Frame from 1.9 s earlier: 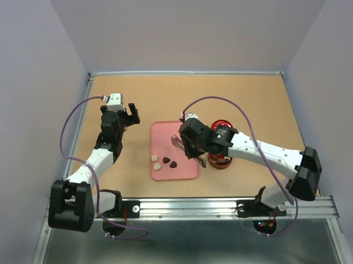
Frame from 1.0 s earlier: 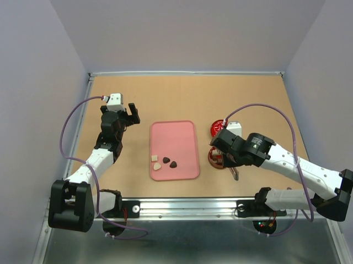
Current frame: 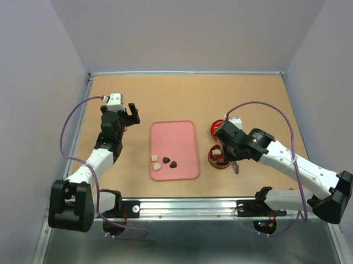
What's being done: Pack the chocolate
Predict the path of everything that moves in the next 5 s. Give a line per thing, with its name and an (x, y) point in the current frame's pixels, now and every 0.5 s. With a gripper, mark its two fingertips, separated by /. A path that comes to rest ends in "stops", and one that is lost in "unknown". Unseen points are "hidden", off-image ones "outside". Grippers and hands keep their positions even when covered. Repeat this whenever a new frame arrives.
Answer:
metal tongs: (228, 157) (228, 160) (228, 160) (233, 152) (242, 141) (248, 128) (245, 135) (244, 142) (246, 133) (248, 125) (249, 123)
robot's right gripper: (226, 156)/(230, 155) (226, 160)/(230, 159) (225, 160)/(232, 159) (228, 155)/(235, 154) (236, 145)/(243, 145) (246, 128)/(252, 128) (241, 138)/(247, 138) (242, 141)/(248, 142) (244, 134)/(249, 135) (242, 126)/(254, 128) (245, 111)/(261, 114)

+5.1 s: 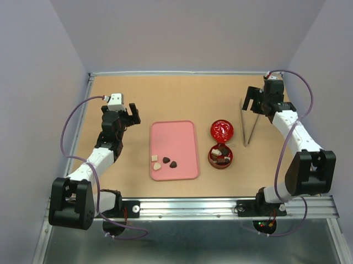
round red tin with hinged lid: (221, 145) (221, 145) (221, 145) (221, 144) (219, 144) (217, 143) (216, 141) (216, 138) (214, 139) (211, 141) (209, 146)
dark chocolate piece: (224, 151) (224, 151) (224, 151) (224, 151) (223, 150) (221, 149) (220, 147) (219, 145) (217, 146) (214, 147) (212, 153)
robot's left gripper: (120, 111)/(137, 110) (128, 110)/(145, 111) (133, 111)/(149, 114) (137, 110)/(152, 114) (139, 110)/(154, 115) (138, 110)/(154, 115) (139, 110)/(154, 115) (155, 109)/(169, 115) (181, 106)/(195, 112) (195, 104)/(210, 109) (198, 113)/(212, 118)
robot's right gripper: (244, 106)/(260, 109) (229, 122)/(242, 125) (224, 128)/(235, 130) (225, 128)/(229, 129) (225, 128)/(227, 128) (224, 128)/(226, 128) (224, 123)/(225, 123) (224, 121)/(226, 121) (221, 123)/(224, 123) (217, 125)/(221, 125) (213, 130)/(217, 129)

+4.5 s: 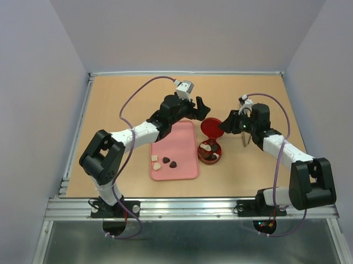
round red tin with hinged lid: (211, 141) (208, 146) (206, 152) (206, 153) (206, 153) (206, 153) (206, 153) (206, 153) (207, 152) (207, 151) (207, 148)
dark chocolate piece: (214, 147) (212, 153) (210, 159) (210, 160) (210, 160) (210, 160) (210, 160) (210, 160) (211, 160) (212, 158) (212, 155)
robot's left gripper: (196, 104)/(210, 109) (198, 114)/(212, 118) (197, 118)/(211, 124) (197, 119)/(212, 124) (197, 120)/(211, 125) (195, 119)/(209, 126) (195, 123)/(208, 130) (196, 127)/(206, 133) (198, 128)/(203, 131) (200, 128)/(201, 128) (199, 126)/(200, 127)
robot's right gripper: (217, 126)/(221, 126) (213, 131)/(217, 130) (211, 133)/(216, 131) (210, 134)/(216, 132) (211, 137)/(218, 135) (214, 152)/(220, 152) (215, 160)/(220, 160) (217, 163)/(220, 164) (216, 165)/(219, 165) (217, 162)/(217, 162) (219, 160)/(219, 160)

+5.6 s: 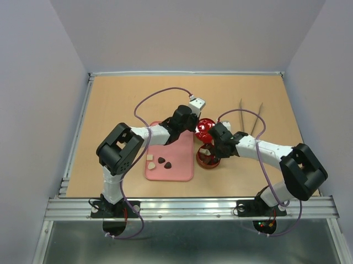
round red tin with hinged lid: (207, 144) (207, 140) (208, 138) (208, 137) (208, 138) (207, 137) stops
robot's left gripper: (198, 121)/(199, 121) (198, 118)/(199, 118) (199, 117)/(200, 118) (198, 117)/(199, 117) (198, 120)/(199, 121) (201, 123)/(201, 123) (201, 127)/(201, 127) (204, 133)/(204, 133) (200, 143)/(200, 143) stops
robot's right gripper: (220, 155)/(220, 155) (221, 150)/(221, 150) (221, 147)/(221, 147) (221, 146)/(221, 146) (219, 147)/(219, 147) (219, 145)/(219, 145) (217, 142)/(218, 142) (216, 141)/(220, 141) (219, 119)/(224, 120) (216, 119)/(220, 119) (217, 119)/(221, 119)

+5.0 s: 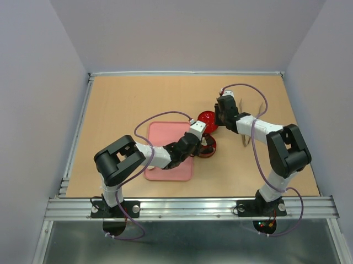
round red tin with hinged lid: (207, 135) (207, 135) (208, 134) (210, 135) (210, 135) (209, 139) (208, 143) (208, 145) (210, 143) (210, 141) (209, 140)
dark chocolate piece: (210, 141) (210, 141) (211, 142) (212, 144) (212, 143) (212, 146) (212, 149) (213, 151) (215, 148) (215, 146) (214, 145)
robot's left gripper: (200, 143)/(200, 143) (200, 143)/(200, 143) (202, 142)/(202, 142) (203, 140)/(203, 140) (202, 139)/(202, 139) (202, 138)/(202, 138) (203, 134)/(203, 134) (197, 141)/(197, 141) (202, 152)/(202, 152) (205, 160)/(205, 160) (208, 163)/(208, 163)
robot's right gripper: (217, 119)/(221, 119) (219, 120)/(219, 120) (223, 120)/(223, 120) (224, 122)/(224, 122) (223, 123)/(223, 123) (222, 127)/(222, 127) (220, 129)/(220, 129) (222, 130)/(222, 130) (226, 128)/(226, 128) (225, 126)/(225, 126) (224, 124)/(224, 124)

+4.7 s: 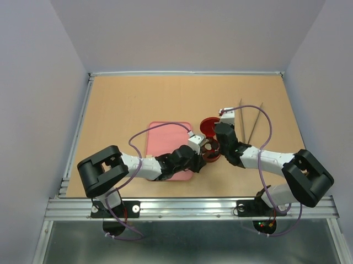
round red tin with hinged lid: (210, 140) (209, 140) (210, 139) (208, 138) (206, 137) stops
robot's left gripper: (206, 162)/(206, 162) (209, 162)/(209, 162) (207, 159)/(207, 159) (205, 155)/(205, 155) (204, 151)/(204, 151) (203, 150)/(203, 150) (198, 151)/(198, 151) (194, 138)/(194, 138) (198, 141)/(198, 141) (194, 134)/(194, 134) (132, 103)/(145, 100)
robot's right gripper: (224, 125)/(224, 125) (223, 124)/(223, 124) (224, 126)/(224, 126) (223, 129)/(223, 129) (220, 131)/(220, 131) (217, 137)/(217, 137) (211, 127)/(211, 127) (207, 133)/(207, 133) (203, 134)/(203, 134) (210, 131)/(210, 131) (231, 119)/(244, 121)

